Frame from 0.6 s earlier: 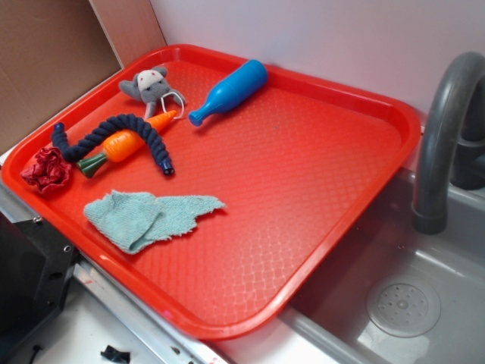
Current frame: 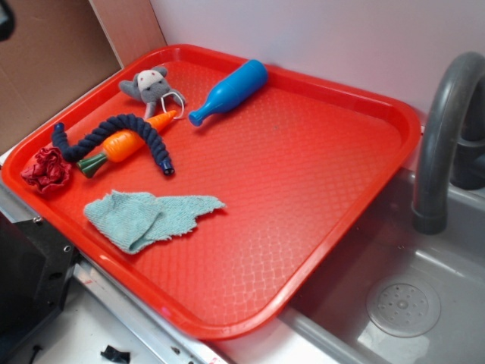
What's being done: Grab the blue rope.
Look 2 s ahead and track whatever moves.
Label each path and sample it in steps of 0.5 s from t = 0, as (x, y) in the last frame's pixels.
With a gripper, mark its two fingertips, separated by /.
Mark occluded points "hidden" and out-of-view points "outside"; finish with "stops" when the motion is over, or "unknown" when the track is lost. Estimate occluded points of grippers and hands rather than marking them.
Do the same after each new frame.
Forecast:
robot's right gripper: outside/(5, 25) (34, 67)/(96, 46) (110, 117)/(163, 85) (141, 145)/(191, 121) (154, 158)/(192, 142)

